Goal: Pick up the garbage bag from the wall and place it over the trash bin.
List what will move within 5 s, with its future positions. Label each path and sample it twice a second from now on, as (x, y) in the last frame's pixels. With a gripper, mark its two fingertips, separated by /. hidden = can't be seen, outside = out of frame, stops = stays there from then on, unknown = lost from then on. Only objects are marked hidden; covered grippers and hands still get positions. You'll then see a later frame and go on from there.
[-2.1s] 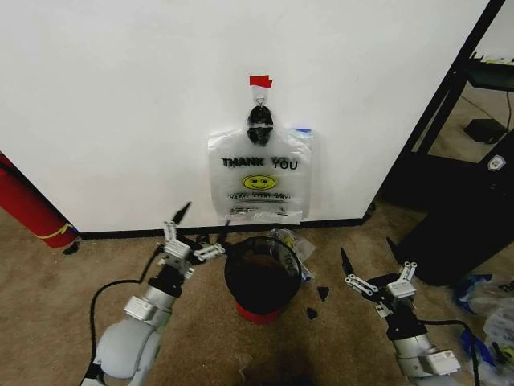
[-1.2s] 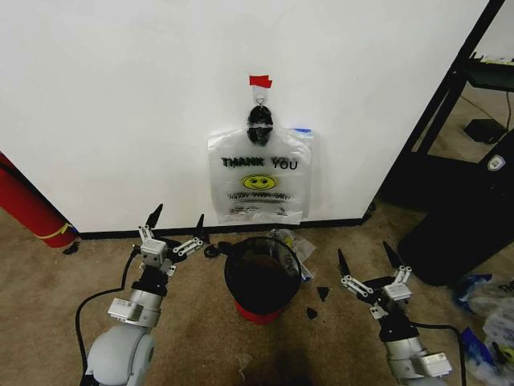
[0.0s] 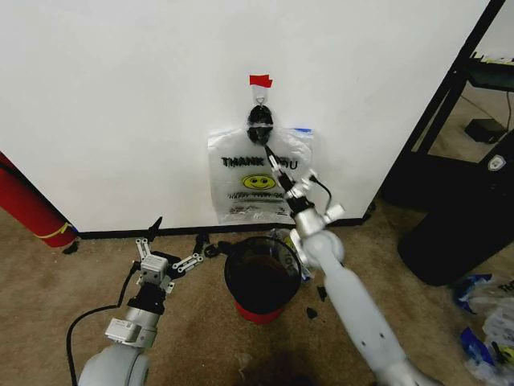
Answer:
clear plastic bag with blue handles: (260, 174) (260, 174) (260, 174) (260, 174) (260, 174) (261, 174) (263, 174) (275, 184) (281, 194) stops
robot's right gripper: (280, 168)/(272, 161) (262, 138)/(255, 130) (260, 135)/(254, 128) (259, 131)/(257, 128) (261, 131)/(261, 131) (262, 148)/(262, 148) (272, 190)/(272, 190) (288, 225)/(288, 225) (295, 252)/(295, 252) (296, 266)/(296, 266) (299, 270)/(299, 270)

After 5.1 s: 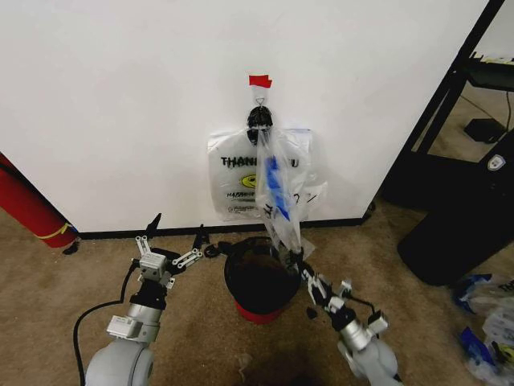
clear plastic bag with blue handles: (283, 193) (278, 188) (270, 185) (264, 182) (259, 181) (258, 181) (261, 181) (264, 181) (269, 181) (278, 182) (284, 182)
robot's right gripper: (299, 268)/(299, 268) (295, 222)/(294, 223) (310, 256)/(300, 272) (283, 202)/(264, 225) (251, 189)/(235, 216) (302, 199)/(287, 226) (306, 196)/(286, 220) (255, 178)/(237, 204) (263, 182)/(251, 199) (286, 185)/(283, 188) (299, 182)/(299, 182)

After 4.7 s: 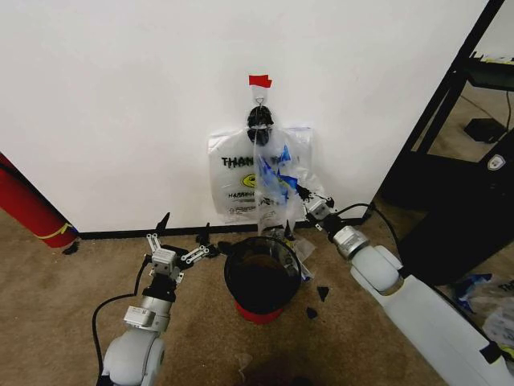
robot's left gripper: (171, 215)/(207, 224) (171, 188)/(208, 198) (249, 172)/(279, 197) (252, 173)/(276, 199) (251, 175)/(270, 202) (268, 180)/(276, 209) (248, 174)/(256, 192) (243, 180)/(244, 183) (234, 182)/(234, 182) (232, 178)/(232, 178) (223, 185)/(223, 185)
robot's right gripper: (298, 188)/(298, 188) (297, 173)/(297, 173) (289, 187)/(289, 187) (292, 195)/(292, 195) (295, 200)/(295, 200) (297, 199)/(297, 199) (295, 199)/(295, 199) (295, 201)/(295, 201) (299, 203)/(299, 203) (306, 204)/(306, 204) (309, 203)/(309, 203)

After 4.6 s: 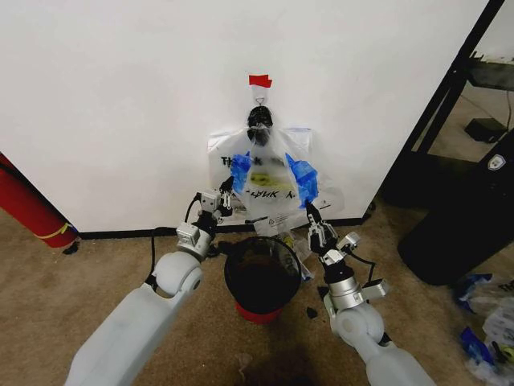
clear plastic bag with blue handles: (280, 187) (278, 187) (276, 187) (275, 187) (276, 188) (274, 188) (269, 187) (267, 193) (269, 219) (260, 207) (261, 234)
robot's left gripper: (231, 177)/(231, 178) (222, 187)/(222, 187) (204, 177)/(221, 180) (204, 201)/(237, 205) (217, 186)/(249, 191) (214, 185)/(240, 189) (220, 184)/(229, 185) (220, 200)/(220, 200) (217, 205)/(217, 205) (187, 182)/(187, 182) (192, 203)/(193, 203)
robot's right gripper: (307, 203)/(307, 203) (308, 203)/(308, 203) (305, 203)/(305, 203) (300, 204)/(300, 204) (301, 207)/(301, 207) (300, 207)/(300, 207) (300, 208)/(300, 208) (304, 227)/(304, 227) (310, 245)/(310, 245) (316, 239)/(316, 239) (314, 241)/(314, 242)

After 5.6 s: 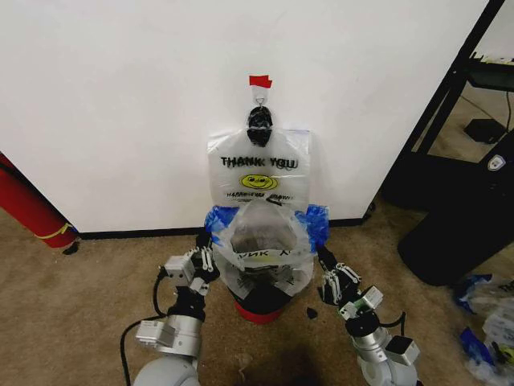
clear plastic bag with blue handles: (265, 245) (263, 259) (261, 274) (262, 279) (264, 276) (261, 279) (260, 281) (260, 282) stops
robot's left gripper: (209, 227)/(209, 227) (214, 253)/(214, 253) (215, 268)/(215, 268) (218, 285)/(218, 285) (213, 285)/(213, 285) (208, 288)/(208, 288) (210, 290)/(210, 290) (210, 290)/(210, 290) (211, 279)/(211, 279) (215, 286)/(215, 286) (206, 288)/(213, 292)
robot's right gripper: (318, 246)/(318, 246) (290, 276)/(290, 276) (303, 293)/(303, 293) (309, 315)/(309, 315) (314, 315)/(314, 315) (309, 316)/(309, 316) (307, 317)/(307, 317) (299, 319)/(299, 319) (308, 308)/(308, 308) (314, 298)/(314, 298) (319, 297)/(312, 300)

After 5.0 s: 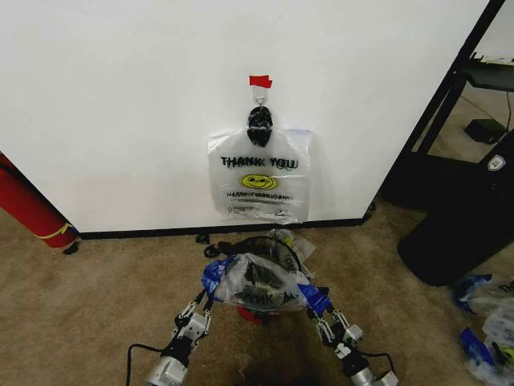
clear plastic bag with blue handles: (263, 284) (263, 286) (261, 286) (261, 286) (261, 286) (261, 287) (262, 288) (269, 279) (255, 268) (255, 272) (267, 285)
black mesh trash bin with red base: (263, 279) (263, 279) (263, 279) (263, 279) (263, 279) (263, 279) (264, 278) (261, 263) (243, 259) (239, 267) (249, 280)
robot's left gripper: (206, 288)/(213, 292) (190, 296)/(212, 310) (193, 237)/(222, 263) (237, 225)/(251, 256) (272, 219)/(283, 245) (264, 232)/(271, 254) (263, 241)/(266, 248) (249, 231)/(249, 232) (202, 249)/(202, 249) (217, 284)/(218, 284) (217, 272)/(218, 272)
robot's right gripper: (319, 297)/(312, 300) (337, 292)/(319, 308) (358, 256)/(334, 285) (385, 206)/(349, 221) (397, 210)/(360, 221) (398, 213)/(359, 225) (398, 215)/(359, 227) (398, 213)/(359, 225) (384, 211)/(349, 222) (375, 215)/(340, 226) (381, 220)/(345, 231)

